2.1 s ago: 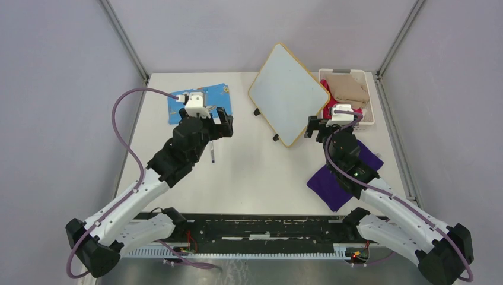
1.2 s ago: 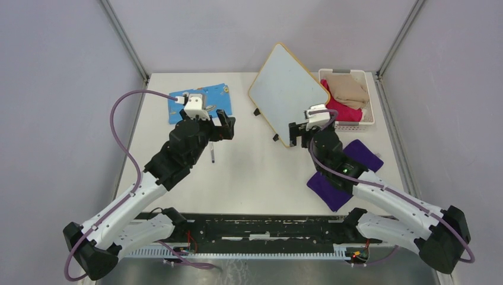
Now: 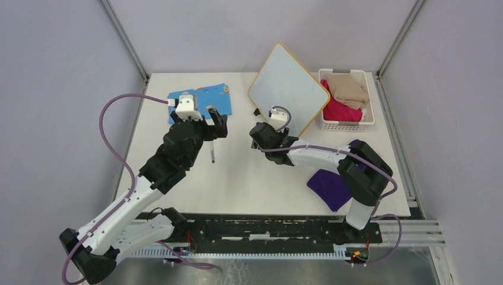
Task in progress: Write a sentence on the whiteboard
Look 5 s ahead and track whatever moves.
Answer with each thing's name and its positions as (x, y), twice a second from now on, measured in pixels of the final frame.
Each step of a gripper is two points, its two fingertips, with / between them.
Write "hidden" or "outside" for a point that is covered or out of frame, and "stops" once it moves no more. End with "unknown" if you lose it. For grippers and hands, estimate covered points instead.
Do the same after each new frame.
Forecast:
yellow-framed whiteboard: (288, 95) (288, 95) (291, 94) (293, 93) (295, 92) (294, 98) (293, 103) (285, 111) (279, 113) (276, 112) (266, 111)
robot's right gripper: (259, 139)/(275, 142) (264, 134)/(277, 141) (271, 134)/(283, 140) (284, 137)/(294, 143) (293, 138)/(300, 141) (297, 139)/(298, 139) (300, 147)/(301, 147) (290, 156)/(299, 156) (290, 154)/(299, 154) (296, 151)/(297, 151) (293, 148)/(293, 148)

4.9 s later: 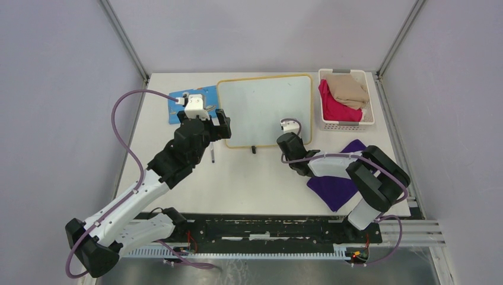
white marker: (212, 149) (212, 149) (212, 149) (212, 149) (212, 149) (212, 149) (212, 149) (210, 151) (207, 154) (213, 162) (219, 171)
robot's left gripper: (204, 119)/(228, 118) (204, 119)/(228, 118) (204, 119)/(228, 118) (205, 120)/(229, 118) (193, 134)/(217, 129) (191, 152)/(211, 144) (201, 156)/(218, 150) (204, 154)/(213, 151) (206, 158)/(208, 157) (219, 171)/(220, 171) (217, 177)/(224, 176)
robot's right gripper: (293, 148)/(293, 148) (293, 150)/(294, 150) (290, 155)/(300, 153) (290, 160)/(308, 155) (291, 154)/(308, 147) stops

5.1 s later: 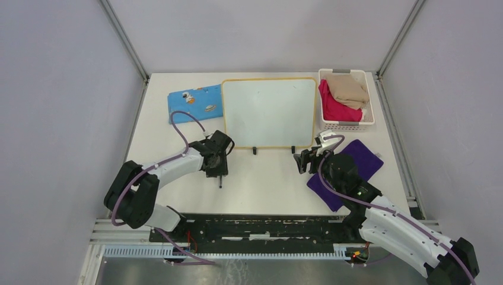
white marker: (221, 173) (221, 173) (221, 173) (221, 173) (218, 161) (219, 147) (242, 131) (253, 132) (253, 134) (253, 137) (253, 139)
blue marker cap: hidden hidden hidden hidden hidden (218, 131) (240, 114) (251, 115) (251, 117) (250, 119) (249, 122)
robot's left gripper: (217, 175)/(224, 174) (217, 168)/(226, 168) (217, 168)/(223, 168) (221, 168)/(222, 168) (218, 163)/(218, 163) (218, 141)/(218, 141) (245, 125)/(245, 125) (255, 127)/(255, 127) (254, 130)/(254, 130) (253, 130)/(253, 130) (248, 130)/(253, 140)
robot's right gripper: (294, 155)/(311, 148) (296, 155)/(312, 149) (296, 155)/(313, 148) (297, 154)/(314, 148) (298, 154)/(315, 147) (294, 148)/(311, 139) (280, 151)/(292, 138) (266, 158)/(274, 142) (257, 149)/(262, 135) (247, 148)/(250, 139) (249, 146)/(249, 146)

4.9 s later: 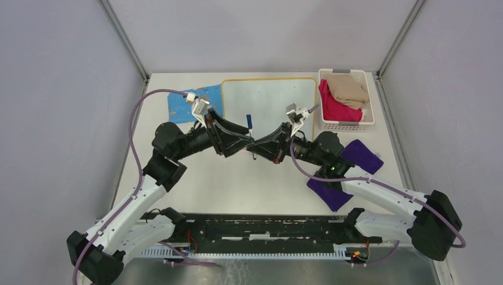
white marker: (252, 139) (255, 142) (257, 146) (258, 148) (258, 150) (262, 153) (277, 154) (296, 151) stops
blue marker cap: (249, 121) (250, 126) (251, 131) (251, 132) (252, 134) (250, 134) (235, 123) hidden hidden hidden hidden
robot's left gripper: (249, 130)/(254, 139) (251, 125)/(255, 136) (256, 132)/(258, 137) (257, 134)/(257, 134) (257, 135)/(257, 135) (257, 137)/(257, 137) (240, 122)/(240, 122) (209, 160)/(209, 160) (212, 167)/(212, 167) (213, 167)/(216, 166) (212, 167)/(217, 165)
robot's right gripper: (248, 146)/(248, 146) (255, 151)/(255, 151) (255, 153)/(255, 153) (255, 157)/(256, 150) (250, 150)/(251, 142) (253, 151)/(253, 151) (270, 151)/(270, 151) (293, 147)/(293, 147) stops

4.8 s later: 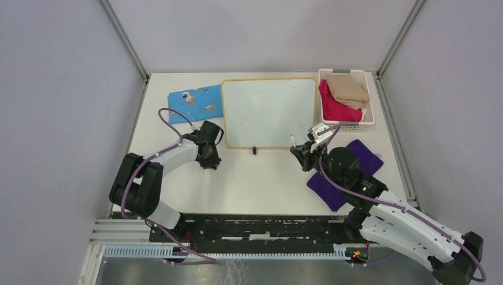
white marker: (297, 151) (297, 151) (289, 153) (275, 161) (270, 164) (269, 165) (269, 165) (269, 165) (266, 158) (251, 120) (251, 104)
robot's left gripper: (213, 167)/(216, 165) (209, 166)/(219, 163) (216, 132)/(234, 131) (251, 139)/(256, 153) (259, 150)/(261, 160) (262, 154)/(263, 159) (263, 157)/(263, 159) (263, 158)/(263, 159) (260, 151)/(261, 151) (236, 112)/(237, 113) (236, 99)/(236, 99)
robot's right gripper: (293, 148)/(293, 148) (293, 148)/(293, 148) (284, 149)/(284, 149) (265, 161)/(265, 161) (261, 162)/(261, 162) (260, 163)/(260, 163) (260, 163)/(260, 163) (260, 164)/(260, 164) (260, 169)/(264, 153) (267, 142)/(275, 124) (253, 116)/(254, 102)

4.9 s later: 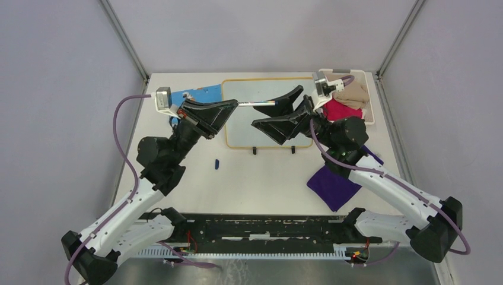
white marker: (251, 104) (251, 102) (251, 102) (251, 102) (251, 102) (251, 103) (281, 100) (297, 122) (295, 127) (296, 130) (302, 129)
robot's left gripper: (236, 100)/(236, 100) (234, 97)/(234, 98) (234, 97)/(234, 97) (234, 96)/(234, 97) (233, 96)/(233, 97) (233, 98)/(236, 102) (204, 106)/(220, 111) (211, 116)/(233, 118) (202, 114)/(223, 114) (218, 122)/(235, 123) (243, 147)/(259, 150)
robot's right gripper: (254, 120)/(255, 105) (253, 106)/(252, 98) (250, 103)/(250, 96) (249, 100)/(249, 97) (250, 99)/(250, 97) (253, 100)/(253, 99) (288, 90)/(290, 89) (293, 118)/(295, 118) (291, 120)/(293, 119) (291, 125)/(293, 124) (294, 126)/(296, 125)

